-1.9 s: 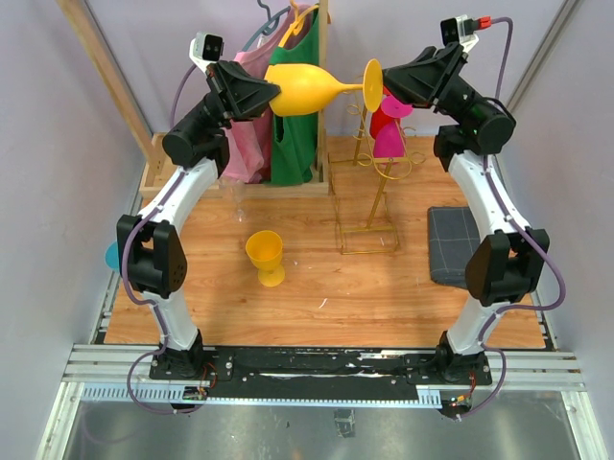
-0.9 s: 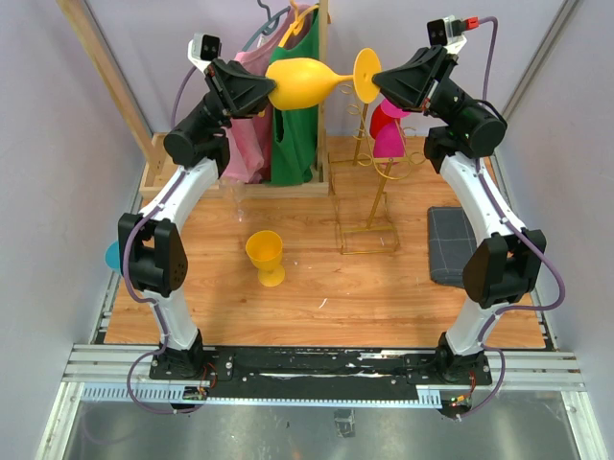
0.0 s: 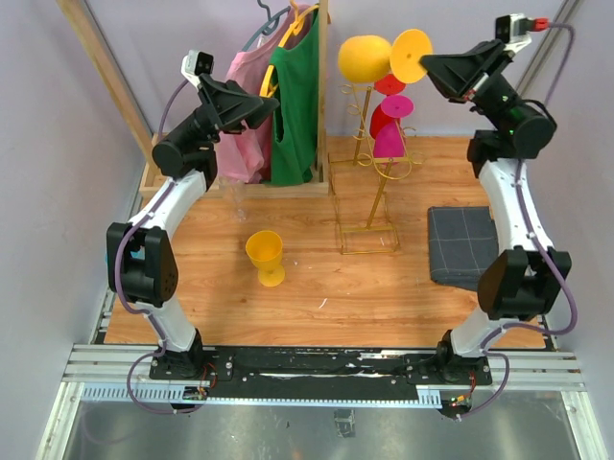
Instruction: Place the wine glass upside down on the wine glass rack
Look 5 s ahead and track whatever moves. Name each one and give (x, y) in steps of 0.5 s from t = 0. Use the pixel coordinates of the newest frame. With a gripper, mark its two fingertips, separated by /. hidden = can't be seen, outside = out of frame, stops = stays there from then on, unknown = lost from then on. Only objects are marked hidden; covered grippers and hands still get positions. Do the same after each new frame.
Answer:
yellow wine glass: (384, 57) (424, 73) (441, 103) (440, 129) (425, 139) (415, 140) (413, 140) (413, 143) (412, 145) (407, 150) (401, 155)
robot's right gripper: (422, 57)/(421, 57) (444, 68)/(444, 69) (450, 96)/(451, 96) (448, 116)/(448, 117) (436, 121)/(436, 122) (423, 123)/(423, 123) (423, 123)/(423, 123) (423, 126)/(423, 126) (422, 128)/(422, 128) (415, 133)/(415, 133) (413, 137)/(415, 141)

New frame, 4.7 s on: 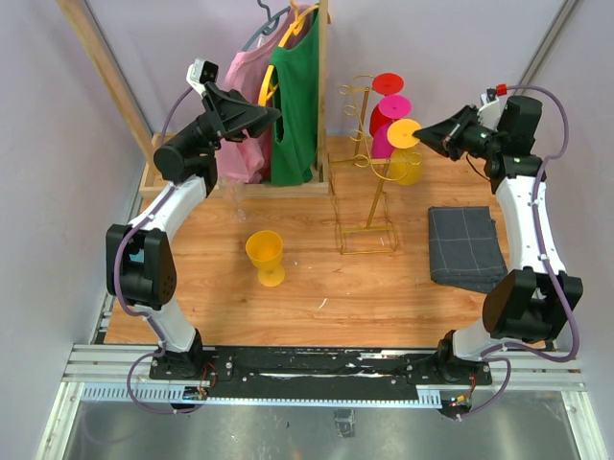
yellow wine glass: (266, 257) (266, 257) (266, 257) (266, 257) (266, 257) (266, 257) (266, 257) (267, 256) (270, 254) (273, 251) (317, 248)
robot's left gripper: (279, 112)/(266, 107) (279, 112)/(266, 108) (279, 113)/(266, 109) (281, 127)/(271, 125) (271, 156)/(277, 155) (270, 223)/(283, 224) (272, 254)/(287, 257) (268, 253)/(283, 257) (276, 254)/(280, 256) (280, 247)/(280, 247) (313, 244)/(313, 244)
robot's right gripper: (414, 134)/(415, 135) (412, 137)/(415, 143) (427, 138)/(431, 146) (436, 135)/(439, 143) (448, 124)/(453, 132) (446, 128)/(451, 137) (445, 130)/(450, 139) stops

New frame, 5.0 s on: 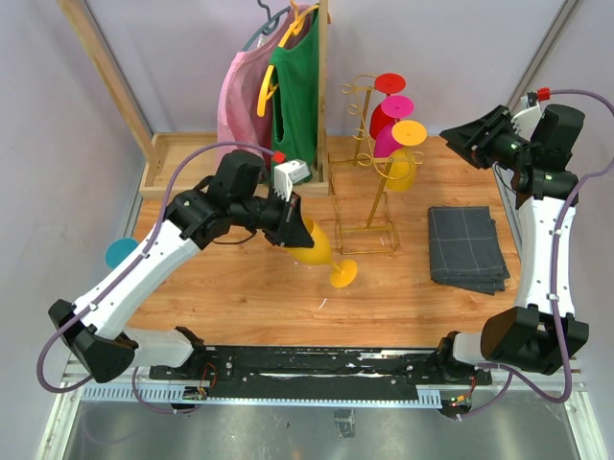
yellow wine glass: (318, 248) (337, 205) (335, 157) (330, 138) (326, 118) (322, 100) (318, 97) (316, 96) (318, 95) (325, 95) (383, 92)
robot's left gripper: (313, 244)/(314, 244) (313, 198)/(313, 198) (297, 147)/(297, 147) (288, 118)/(288, 118) (280, 100)/(279, 100) (277, 96)/(277, 96) (274, 94)/(274, 94) (270, 92)/(270, 92) (270, 92)/(270, 92) (279, 96)/(264, 94) (270, 105)/(255, 103)
robot's right gripper: (443, 133)/(448, 142) (444, 133)/(449, 142) (444, 126)/(449, 135) (437, 89)/(438, 93) (413, 79)/(407, 79) (391, 86)/(379, 86) (390, 87)/(377, 87) (382, 91)/(368, 90) (370, 93)/(368, 93) (373, 92)/(372, 92) (439, 68)/(438, 68)

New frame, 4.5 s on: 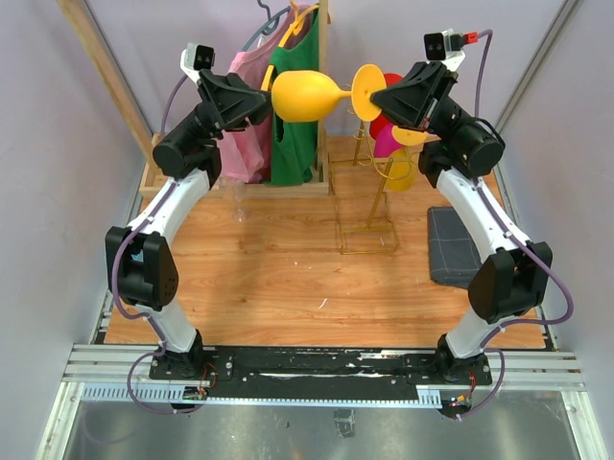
yellow wine glass: (325, 95) (383, 92) (440, 90) (456, 121) (452, 157) (439, 169) (424, 171) (417, 174) (416, 180) (415, 185) (410, 182)
robot's left gripper: (279, 96)/(264, 94) (270, 105)/(255, 103) (269, 111)/(255, 110) (270, 110)/(257, 109) (271, 112)/(259, 110) (272, 113)/(260, 111) stops
robot's right gripper: (373, 93)/(371, 92) (437, 68)/(437, 68) (470, 80)/(470, 80) (469, 113)/(469, 113) (457, 143)/(457, 143) (447, 153)/(447, 154) (428, 154)/(428, 155) (420, 156)/(420, 156) (419, 156)/(420, 160) (417, 164)/(418, 169) (415, 168)/(416, 174)

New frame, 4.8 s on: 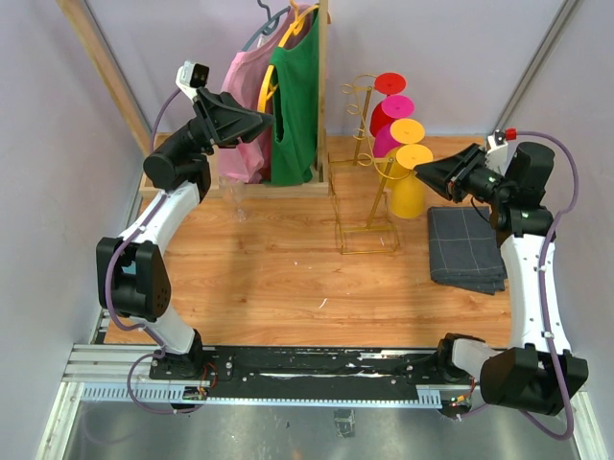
robot's left gripper: (273, 118)/(261, 115) (273, 119)/(262, 117) (274, 122)/(265, 122) (247, 108)/(249, 106) (215, 152)/(226, 147) (224, 175)/(238, 174) (225, 174)/(239, 175) (231, 179)/(242, 179) (230, 178)/(242, 179) (234, 188)/(243, 188) (237, 190)/(241, 190)
robot's right gripper: (416, 168)/(417, 173) (415, 174)/(418, 183) (446, 159)/(447, 160) (444, 124)/(446, 125) (439, 111)/(442, 113) (436, 113)/(439, 116) (435, 117)/(438, 120) (431, 121)/(435, 125) stops

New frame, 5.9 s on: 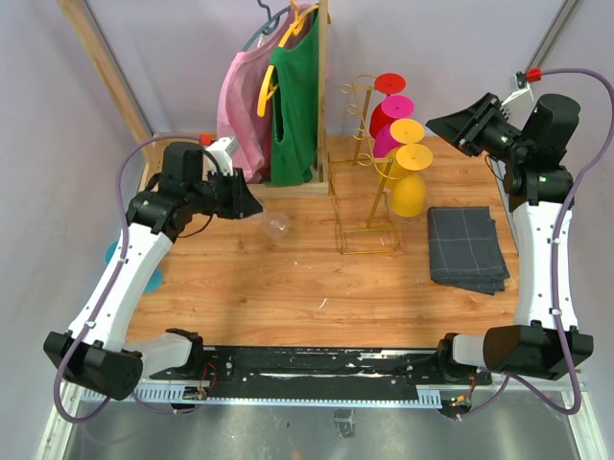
clear wine glass: (259, 211) (294, 211) (298, 170) (293, 119) (292, 84) (293, 82) (293, 81) (296, 83) (306, 79) (314, 83) (316, 101)
robot's left gripper: (258, 207)/(262, 207) (283, 212)/(283, 214) (280, 158)/(276, 159) (268, 98)/(263, 98) (261, 82)/(255, 81) (261, 80)/(255, 80) (261, 79)/(255, 79) (265, 79)/(252, 79) (254, 89)/(236, 87) (233, 107)/(220, 109) (237, 114)/(229, 114)
robot's right gripper: (428, 123)/(432, 127) (429, 122)/(433, 126) (426, 121)/(430, 125) (406, 95)/(405, 97) (383, 69)/(375, 71) (365, 67)/(354, 68) (353, 71)/(346, 72) (351, 72)/(347, 73) (351, 72)/(348, 72) (364, 75)/(362, 75) (345, 102)/(344, 103)

